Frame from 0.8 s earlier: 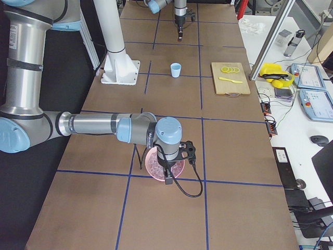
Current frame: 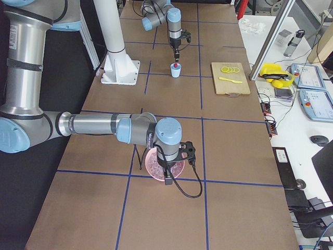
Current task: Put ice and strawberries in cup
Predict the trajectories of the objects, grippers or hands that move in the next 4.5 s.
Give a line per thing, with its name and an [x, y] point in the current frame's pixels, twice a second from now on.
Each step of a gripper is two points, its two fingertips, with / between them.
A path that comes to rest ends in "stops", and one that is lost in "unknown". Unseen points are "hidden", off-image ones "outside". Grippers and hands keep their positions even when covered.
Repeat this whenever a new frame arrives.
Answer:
right gripper (far arm): [177, 61]/[177, 59] [176, 62]/[176, 59] [180, 51]/[180, 48] outside outside outside outside outside outside outside

